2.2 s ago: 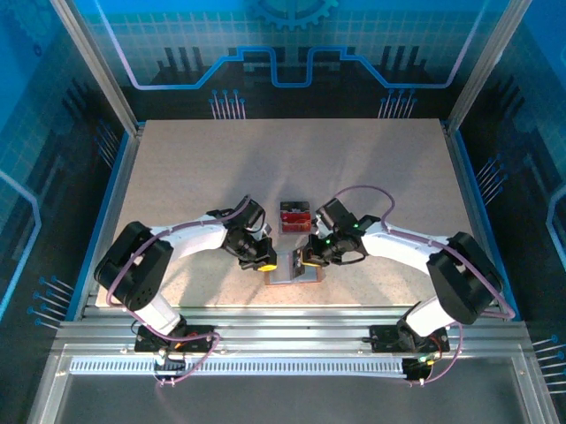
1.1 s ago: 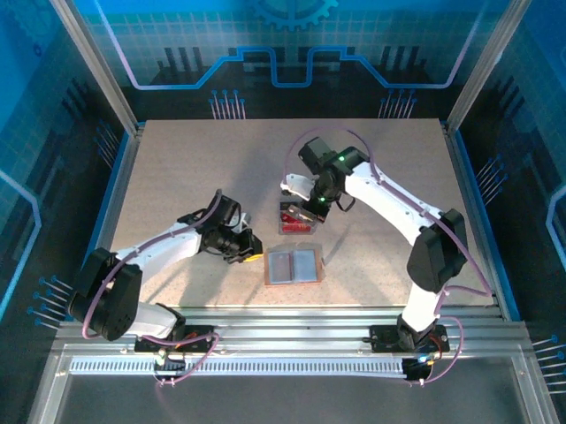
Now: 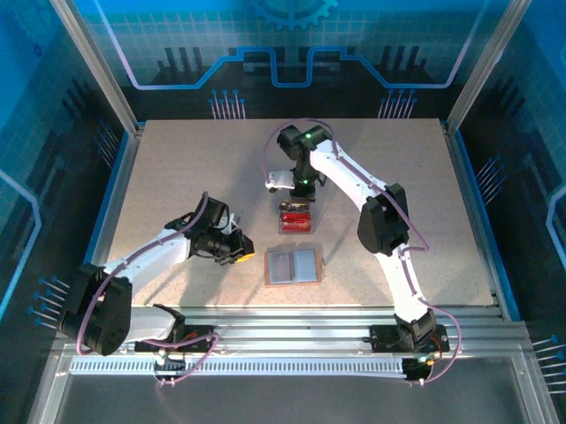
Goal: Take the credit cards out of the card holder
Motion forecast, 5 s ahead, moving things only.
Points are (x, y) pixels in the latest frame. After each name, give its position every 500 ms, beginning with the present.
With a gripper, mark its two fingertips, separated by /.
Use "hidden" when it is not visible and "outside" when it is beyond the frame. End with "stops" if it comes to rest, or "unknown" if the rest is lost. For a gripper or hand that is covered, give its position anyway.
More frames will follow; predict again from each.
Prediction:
robot's left gripper: (250, 255)/(254, 253) (249, 258)/(252, 256) (249, 259)/(252, 257) (254, 259)/(257, 258) (266, 266)/(268, 265) (267, 269)/(268, 269) (267, 270)/(268, 270) (267, 270)/(267, 270) (268, 270)/(268, 270) (273, 263)/(273, 263) (274, 266)/(275, 266)
robot's right gripper: (298, 202)/(298, 202) (299, 208)/(299, 208) (300, 206)/(300, 200) (300, 199)/(301, 193) (296, 233)/(297, 232) (283, 256)/(283, 256) (278, 266)/(278, 266) (276, 270)/(276, 270) (283, 269)/(283, 269) stops

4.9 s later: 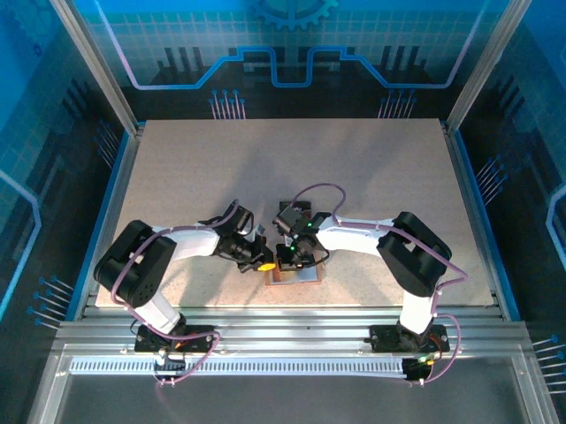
robot's right gripper: (284, 270)/(285, 270) (283, 269)/(289, 269) (284, 266)/(296, 265) (285, 266)/(302, 264) (293, 264)/(307, 262) (307, 264)/(318, 263) (311, 261)/(317, 260) (300, 260)/(302, 260) (289, 261)/(291, 261) stops

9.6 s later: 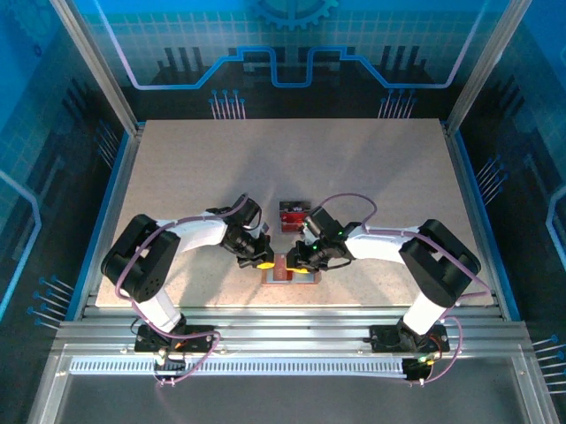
red credit card: (282, 267) (282, 267) (282, 267) (282, 267) (282, 267) (281, 267) (285, 266) (290, 266) (299, 268) (303, 254) (305, 239)
robot's left gripper: (272, 265)/(272, 265) (271, 266)/(271, 266) (271, 266)/(271, 266) (271, 267)/(271, 267) (271, 267)/(271, 267) (271, 267)/(271, 267) (271, 267)/(271, 267) (271, 267)/(271, 267) (270, 268)/(270, 268) (269, 264)/(270, 264) (259, 256)/(260, 256)
robot's right gripper: (288, 267)/(294, 269) (288, 264)/(294, 266) (288, 262)/(294, 264) (288, 264)/(293, 266) (288, 263)/(292, 265) (288, 263)/(290, 264) (290, 264)/(290, 264) (298, 263)/(298, 263) (305, 264)/(305, 264) (307, 252)/(307, 252) (311, 236)/(311, 236)

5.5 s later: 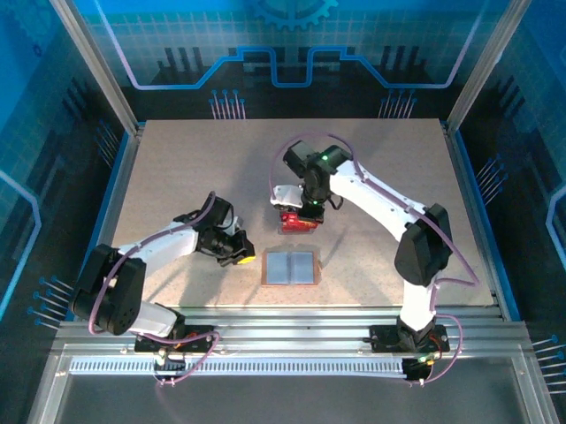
robot's left gripper: (253, 258)/(254, 257) (251, 258)/(253, 257) (249, 261)/(251, 260) (248, 262)/(250, 261) (248, 261)/(250, 260) (247, 262)/(251, 259) (236, 248)/(260, 237) (199, 215)/(230, 212) (187, 194)/(218, 195) (185, 199)/(214, 199) (187, 194)/(217, 195)
robot's right gripper: (304, 218)/(304, 218) (293, 211)/(293, 211) (294, 211)/(294, 211) (295, 215)/(295, 215) (294, 219)/(294, 215) (295, 214)/(296, 206) (316, 232)/(328, 205) (346, 223)/(371, 208) (363, 204)/(393, 198) stops

